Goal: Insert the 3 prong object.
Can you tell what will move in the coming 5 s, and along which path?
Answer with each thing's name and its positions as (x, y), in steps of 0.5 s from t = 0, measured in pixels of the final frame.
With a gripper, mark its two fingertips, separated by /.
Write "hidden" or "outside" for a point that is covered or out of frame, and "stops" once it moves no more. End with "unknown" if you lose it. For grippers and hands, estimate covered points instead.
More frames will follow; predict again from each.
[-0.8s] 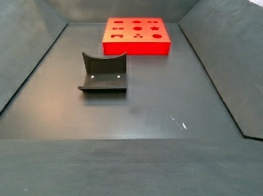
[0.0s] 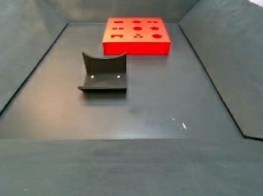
brown three-prong peg: hidden hidden hidden hidden hidden (139, 5) (139, 12) (139, 19) (138, 23) (138, 26) (138, 28)
robot gripper: outside outside outside outside outside outside outside (132, 16)/(145, 13) (131, 21)/(143, 17) (131, 24)/(143, 21) (132, 27)/(143, 24)

